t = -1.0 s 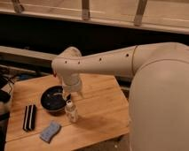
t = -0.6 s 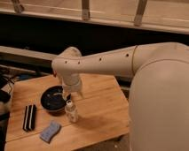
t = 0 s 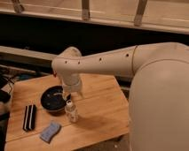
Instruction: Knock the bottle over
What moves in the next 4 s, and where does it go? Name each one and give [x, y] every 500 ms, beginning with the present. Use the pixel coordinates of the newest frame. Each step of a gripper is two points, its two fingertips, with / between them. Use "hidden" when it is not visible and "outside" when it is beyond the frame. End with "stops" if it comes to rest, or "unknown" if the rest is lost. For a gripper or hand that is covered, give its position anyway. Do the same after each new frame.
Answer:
clear plastic bottle with white cap: [71, 112] [71, 112] [71, 112] [71, 112] [71, 112] [73, 112] [75, 113] [79, 117] [85, 130]
robot's right gripper: [66, 101]/[84, 99] [66, 101]/[84, 99] [66, 101]/[84, 99] [66, 101]/[85, 99] [67, 102]/[85, 99] [70, 104]/[83, 101] [74, 105]/[81, 104] [76, 106]/[80, 105] [78, 108]/[79, 107]

